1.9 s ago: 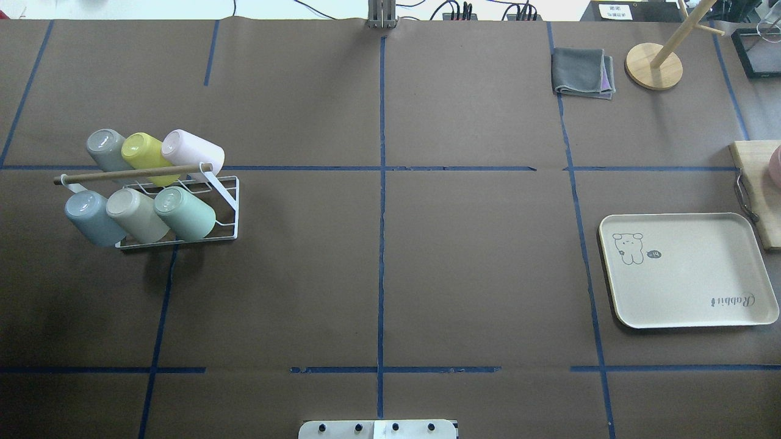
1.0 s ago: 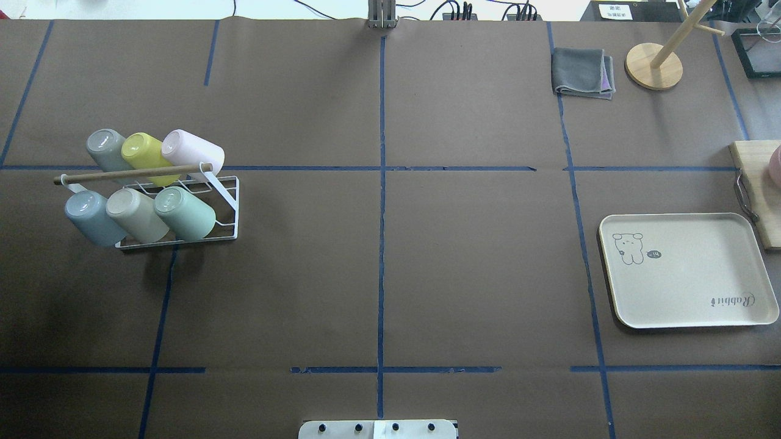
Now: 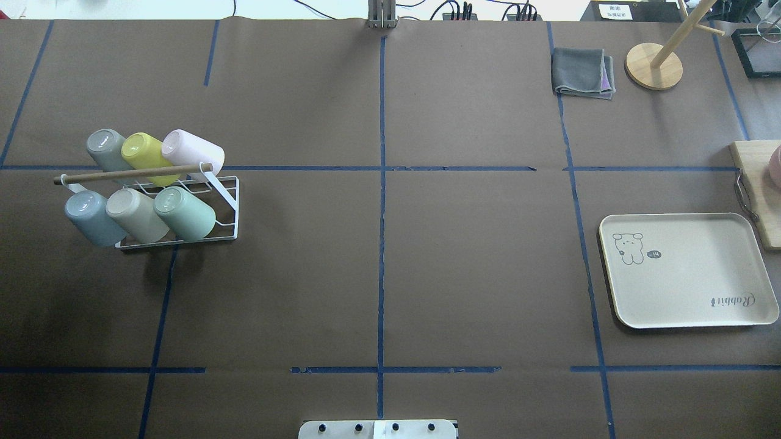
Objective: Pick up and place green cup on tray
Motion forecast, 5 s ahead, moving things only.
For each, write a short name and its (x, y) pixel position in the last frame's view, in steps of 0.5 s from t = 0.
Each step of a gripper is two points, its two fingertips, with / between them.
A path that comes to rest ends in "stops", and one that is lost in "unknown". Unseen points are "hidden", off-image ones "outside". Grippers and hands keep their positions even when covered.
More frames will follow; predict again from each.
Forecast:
cream rabbit tray: (688, 271) (688, 271) (688, 271) (688, 271) (688, 271) (688, 271) (688, 271) (684, 268) (670, 261) (646, 230) (622, 200)
robot's right gripper: outside outside (740, 245)/(777, 249) (708, 272)/(743, 277) (704, 281)/(739, 285) (707, 286)/(737, 291) (711, 290)/(728, 293) (717, 291)/(720, 292) (709, 283)/(710, 283) (703, 269)/(705, 269) (670, 232)/(671, 233)

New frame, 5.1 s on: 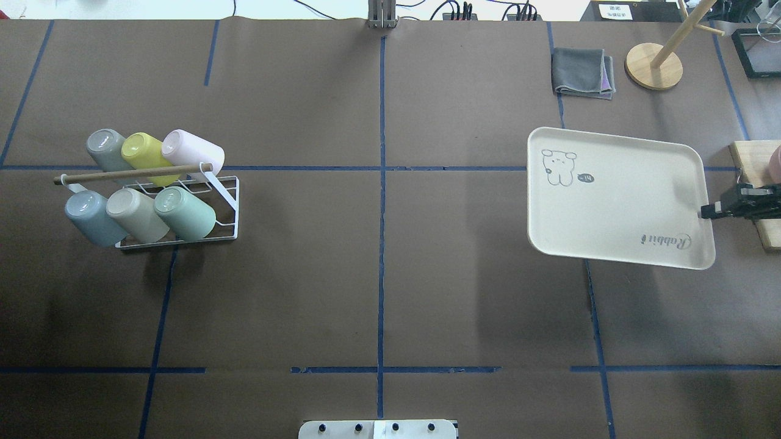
cream rabbit tray: (620, 198) (472, 180) (395, 198) (377, 223) (370, 237) (373, 243) stops
robot's left gripper: outside outside outside outside outside outside outside outside outside (21, 124)/(54, 188) (93, 151)/(88, 213)
robot's right gripper: (658, 227)/(660, 228) (547, 208)/(549, 208) (456, 228)/(459, 229) (441, 244)/(443, 245) (438, 244)/(441, 244) (429, 236)/(452, 242) (451, 206)/(494, 221) (507, 189)/(555, 199) (567, 185)/(616, 186) (598, 185)/(647, 183) (603, 186)/(652, 184)

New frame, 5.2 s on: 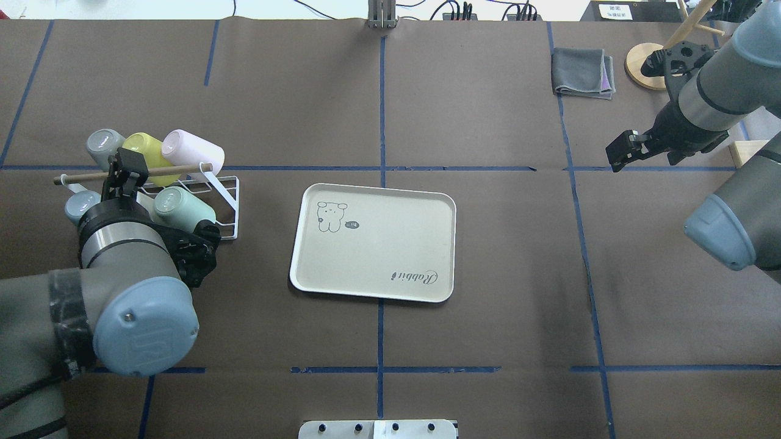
robot's left gripper: (117, 160)/(93, 217) (174, 193)/(128, 234) (203, 205)/(155, 238) (213, 208)/(166, 238) (210, 203)/(164, 231) (204, 200)/(158, 228) (198, 196)/(152, 223) (195, 194)/(151, 221) (193, 194)/(156, 217) (191, 193)/(160, 213) (187, 189)/(155, 210)
robot's right gripper: (604, 186)/(652, 184) (606, 186)/(654, 185) (610, 188)/(659, 188) (625, 187)/(672, 186) (675, 181)/(721, 178) (701, 179)/(746, 175) stops

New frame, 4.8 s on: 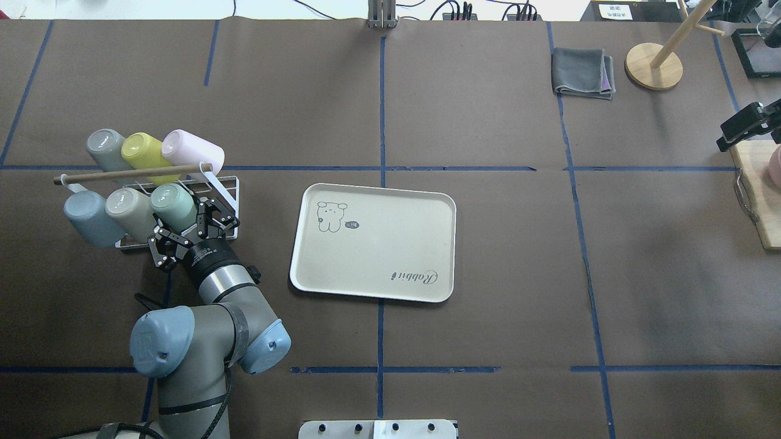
green cup: (177, 211) (172, 207) (168, 205) (165, 203) (160, 200) (153, 193) (141, 182) (110, 148) (146, 152) (236, 150) (313, 151)
robot's left gripper: (189, 191)/(157, 211) (185, 188)/(152, 208) (179, 184)/(145, 205) (178, 183)/(144, 204) (175, 181)/(140, 202) (169, 175)/(134, 197) (155, 157)/(119, 182) (130, 123)/(96, 154) (151, 123)/(149, 166) (224, 133)/(250, 171) (302, 144)/(338, 167)
robot's right gripper: (703, 177)/(748, 174) (703, 176)/(748, 173) (702, 176)/(747, 173) (702, 176)/(746, 174) (702, 176)/(746, 174) (702, 176)/(746, 174) (702, 177)/(746, 175) (708, 176)/(752, 174) (733, 171)/(776, 169) (764, 169)/outside outside

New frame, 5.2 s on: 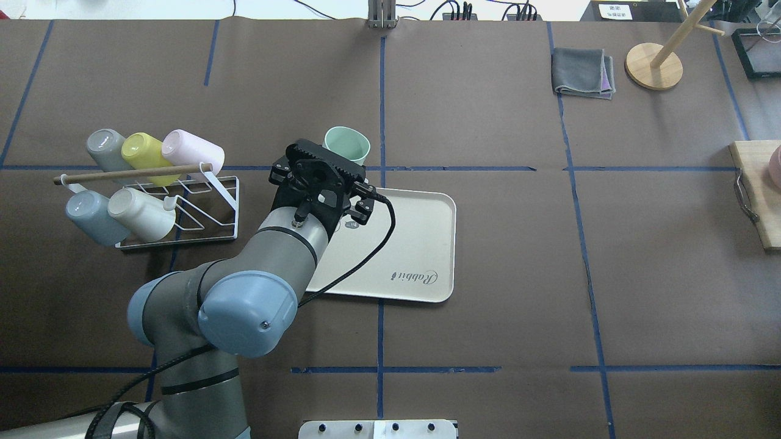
green cup: (345, 151) (361, 162) (377, 174) (386, 182) (382, 187) (380, 193) (380, 199) (378, 207) (371, 215) stops
robot's left gripper: (325, 148)/(361, 167) (365, 161)/(401, 173) (377, 165)/(408, 183) (378, 175)/(405, 194) (371, 183)/(397, 201) (370, 185)/(396, 204) (371, 190)/(397, 211) (368, 191)/(399, 215) (364, 190)/(400, 218) (370, 184)/(406, 214) (376, 159)/(416, 191)

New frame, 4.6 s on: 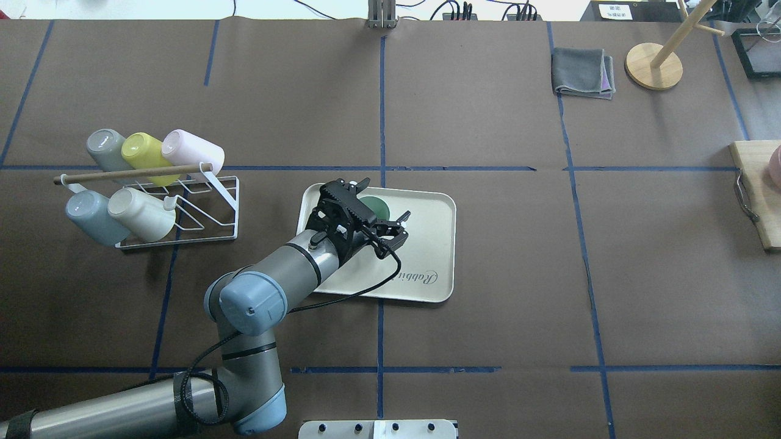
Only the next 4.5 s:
robot's left gripper: (372, 181)/(409, 211) (372, 146)/(414, 179) (301, 87)/(345, 114) (121, 38)/(162, 54) outside outside outside outside stops

